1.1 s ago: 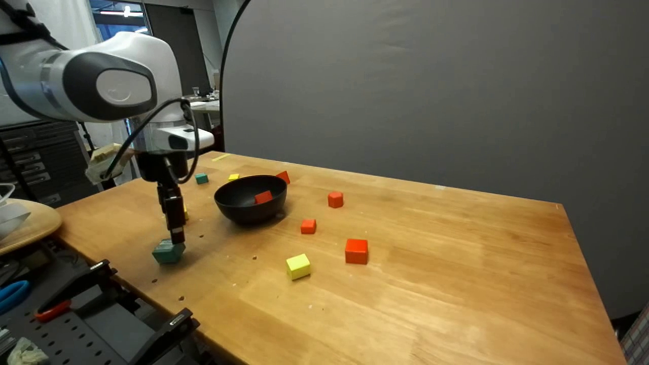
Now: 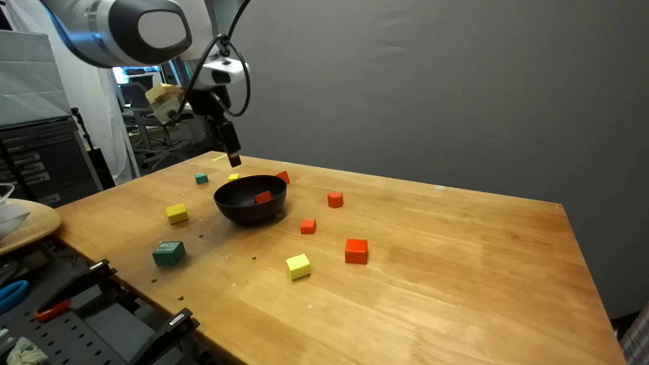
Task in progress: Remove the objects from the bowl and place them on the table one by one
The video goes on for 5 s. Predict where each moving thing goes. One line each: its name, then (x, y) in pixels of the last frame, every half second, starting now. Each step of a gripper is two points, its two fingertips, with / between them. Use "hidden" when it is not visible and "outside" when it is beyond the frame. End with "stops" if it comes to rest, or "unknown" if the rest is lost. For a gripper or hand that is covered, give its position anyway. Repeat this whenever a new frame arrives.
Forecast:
gripper: (237, 165)/(225, 151) (239, 166)/(227, 153) (250, 181)/(237, 167) (256, 198)/(240, 184) (248, 215)/(233, 202) (242, 218)/(235, 212) (245, 206)/(240, 201) (245, 137)/(239, 133) (225, 142)/(217, 139) (245, 158)/(227, 154) (252, 140)/(229, 137)

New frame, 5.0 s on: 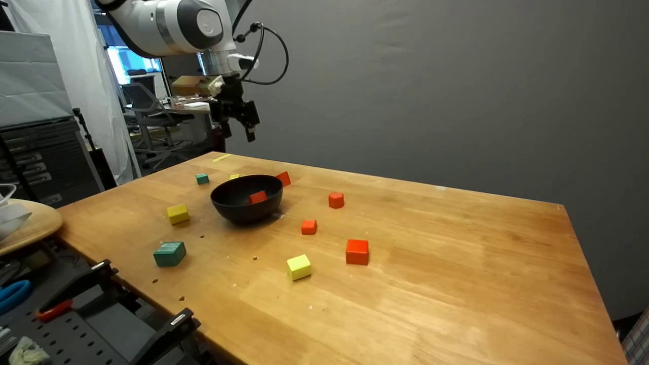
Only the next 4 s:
red block: (259, 198) (259, 198) (257, 199) (255, 200) (255, 200) (255, 189) (227, 154) (180, 156) (186, 199)
gripper: (252, 140)/(229, 137) (249, 169)/(228, 161) (250, 194)/(230, 183) (265, 204)/(244, 194) (267, 211)/(251, 204) (269, 202)/(258, 196) (249, 150)/(236, 147) (191, 160)/(176, 157) (193, 199)/(176, 196)

